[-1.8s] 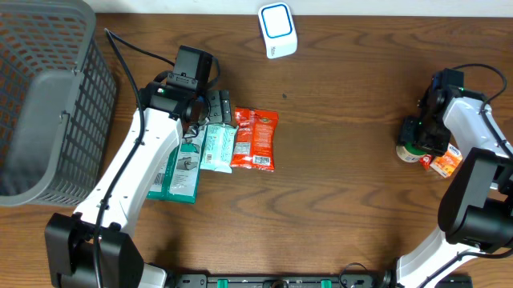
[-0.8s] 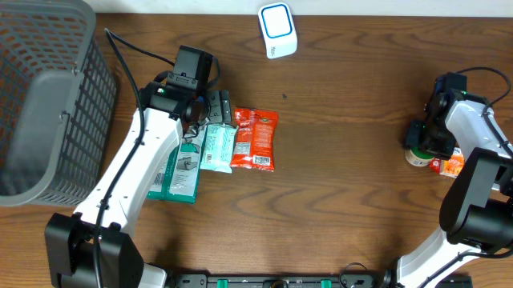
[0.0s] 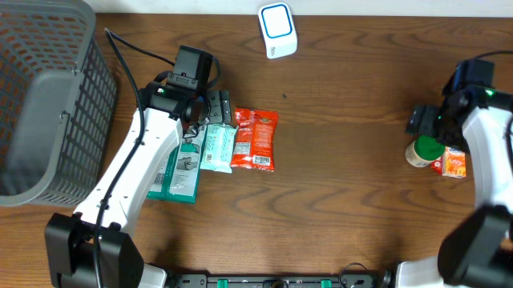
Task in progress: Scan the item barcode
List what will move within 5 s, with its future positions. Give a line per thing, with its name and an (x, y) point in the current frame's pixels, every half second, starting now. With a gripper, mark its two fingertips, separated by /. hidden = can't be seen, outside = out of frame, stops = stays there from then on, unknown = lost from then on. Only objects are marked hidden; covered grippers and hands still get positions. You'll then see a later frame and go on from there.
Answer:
robot's left gripper: (189, 112)/(224, 109) (189, 112)/(224, 109) (189, 112)/(224, 109) (189, 112)/(224, 109) (189, 112)/(224, 109) (189, 112)/(224, 109) (189, 112)/(224, 109) (204, 120)/(208, 119) (226, 138)/(227, 137) (239, 143)/(241, 143) (237, 145)/(238, 145)
robot's right gripper: (412, 126)/(452, 140) (363, 123)/(395, 122) (377, 143)/(392, 143) (389, 148)/(404, 147) (378, 142)/(402, 142) (327, 116)/(349, 122) (282, 120)/(301, 120) (269, 127)/(292, 127) (278, 125)/(298, 128) (278, 128)/(296, 131) (273, 134)/(290, 138)

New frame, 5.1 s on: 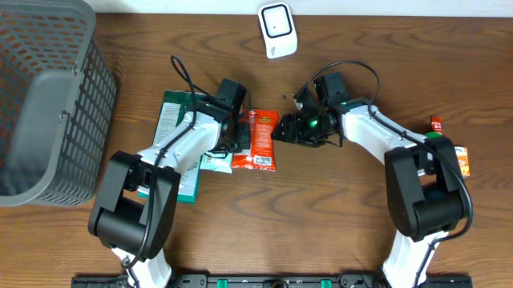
red snack bag: (255, 140) (258, 140) (261, 140) (262, 140) (268, 140) (273, 140) (275, 140) stops
robot's left gripper: (238, 146)/(239, 146) (251, 148)/(252, 148) (246, 141)/(247, 141) (243, 134)/(244, 134) (244, 143)/(245, 143) (254, 146)/(255, 146) (265, 137)/(267, 137) (263, 146)/(265, 146) (253, 151)/(255, 151) (253, 145)/(254, 145) (266, 156)/(267, 156)
robot's right gripper: (273, 137)/(289, 141) (272, 138)/(288, 142) (277, 135)/(293, 140) (277, 134)/(294, 139) (278, 134)/(294, 139) (282, 132)/(297, 137) (288, 129)/(304, 133) (287, 129)/(303, 133) (280, 132)/(294, 135) stops

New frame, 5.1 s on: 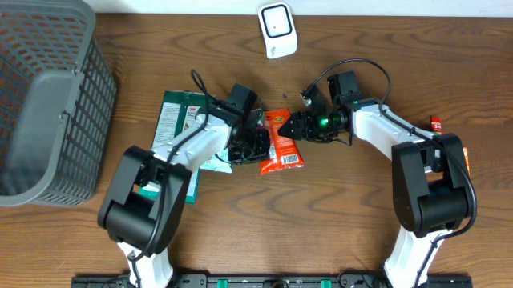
red snack bag: (277, 142) (278, 140) (277, 139) (279, 141) (322, 127) (313, 125) (289, 130) (289, 139) (293, 139) stops
robot's left gripper: (267, 159)/(269, 158) (258, 162)/(260, 162) (258, 162)/(259, 162) (245, 139)/(251, 138) (198, 131)/(220, 129) (194, 130)/(217, 128) (188, 131)/(212, 128) (199, 130)/(210, 129) (263, 118)/(264, 118) (289, 129)/(290, 129) (278, 143)/(279, 143)
robot's right gripper: (280, 133)/(295, 135) (277, 137)/(291, 140) (276, 139)/(281, 139) (282, 140)/(282, 140) (333, 125)/(333, 125) (321, 129)/(321, 129) (280, 142)/(289, 138) (278, 139)/(288, 135) (310, 133)/(310, 133) (299, 140)/(299, 140) (286, 173)/(286, 173)

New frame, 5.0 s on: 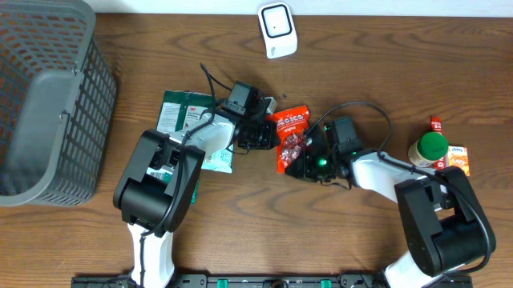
robot's left gripper: (278, 143)/(279, 143) (274, 128)/(275, 128) (280, 108)/(281, 108) (280, 122)/(282, 122) (275, 112)/(278, 113) (268, 133)/(271, 133) (284, 149)/(288, 150) (279, 155)/(283, 156) (278, 156)/(282, 156) (290, 146)/(293, 147) (306, 164)/(309, 165)
robot's right gripper: (286, 173)/(286, 173) (283, 168)/(283, 168) (292, 140)/(292, 140) (279, 164)/(279, 164) (282, 161)/(284, 161) (300, 124)/(326, 120) (307, 128)/(324, 125) (303, 132)/(316, 130) (303, 135)/(316, 134) (303, 134)/(317, 133) (311, 131)/(325, 131)

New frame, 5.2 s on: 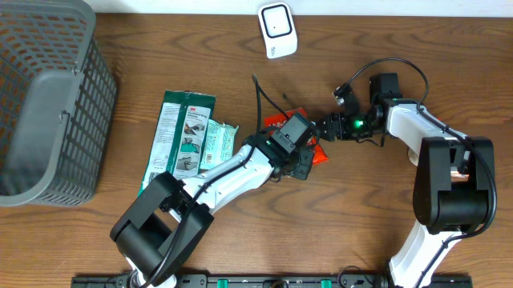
red snack bag: (297, 142) (297, 142) (292, 142) (291, 142) (291, 142) (291, 142) (291, 142) (291, 142) (293, 137) (305, 111) (306, 63)
robot's left gripper: (299, 163)/(303, 164) (289, 173)/(293, 174) (270, 171)/(274, 172) (283, 139)/(287, 140) (281, 149)/(285, 150) (279, 149)/(283, 150) (278, 153)/(282, 153) (277, 152)/(282, 153) (238, 122)/(252, 123) (153, 124)/(180, 113) (149, 126)/(178, 114)
robot's right gripper: (311, 131)/(326, 131) (313, 144)/(322, 146) (297, 160)/(307, 162) (301, 141)/(314, 145) (303, 135)/(315, 138) (297, 139)/(306, 142) (297, 143)/(303, 147) (297, 146)/(298, 146) (297, 146)/(298, 146) (314, 120)/(316, 120) (314, 63)/(317, 63)

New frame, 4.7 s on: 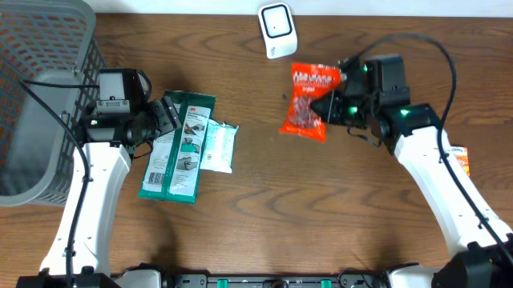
red snack bag: (310, 101) (304, 37) (300, 16) (298, 9) (296, 11) (292, 7) (288, 6) (282, 1) (283, 1) (286, 1) (293, 0)
robot's right gripper: (314, 105)/(316, 106) (307, 37)/(309, 38) (301, 18)/(302, 20) (302, 12)/(303, 13) (302, 17)/(303, 19) (297, 12)/(297, 12) (292, 14)/(292, 14) outside (294, 10)/(294, 10) outside outside

